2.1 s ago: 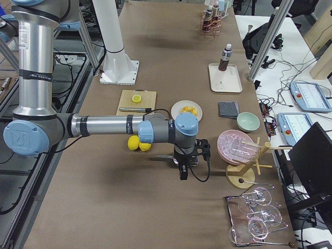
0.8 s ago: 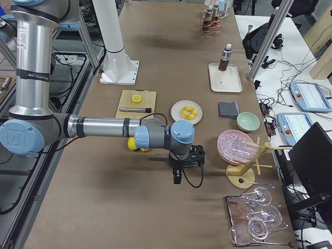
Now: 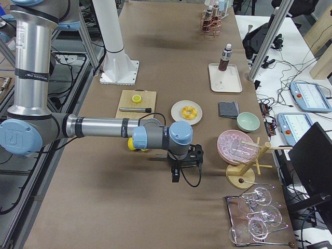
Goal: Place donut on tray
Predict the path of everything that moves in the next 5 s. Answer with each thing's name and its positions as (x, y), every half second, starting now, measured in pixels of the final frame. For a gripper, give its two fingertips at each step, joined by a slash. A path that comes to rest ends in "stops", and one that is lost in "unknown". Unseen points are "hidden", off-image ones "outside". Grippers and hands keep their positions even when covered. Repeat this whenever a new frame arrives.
white round plate: (187, 113) (187, 113) (187, 113) (187, 113) (187, 113) (187, 113) (187, 111) (189, 107) (202, 97) (215, 87) (225, 79)
yellow glazed donut: (189, 113) hidden hidden hidden (189, 113) (189, 113) (189, 111) (191, 107) (204, 98) (217, 88) (227, 80)
black robot gripper: (175, 182)/(176, 174) (181, 164)/(182, 157) (183, 147)/(185, 140) (183, 134)/(185, 128) (181, 130)/(184, 124) (179, 129)/(181, 123) (178, 125)/(180, 120) (179, 119)/(180, 116) (191, 108)/(192, 105) (203, 97)/(204, 94) (213, 87)/(214, 84)

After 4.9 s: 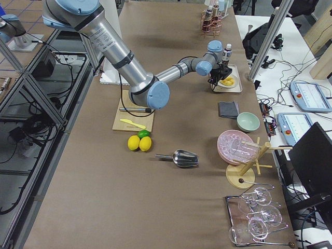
black robot gripper: (213, 88)/(214, 85) (212, 86)/(214, 83) (213, 86)/(212, 82) (210, 95)/(208, 90) (200, 122)/(199, 116) (190, 150)/(190, 143) (182, 166)/(183, 158) (176, 177)/(177, 169) (170, 188)/(171, 179) stops

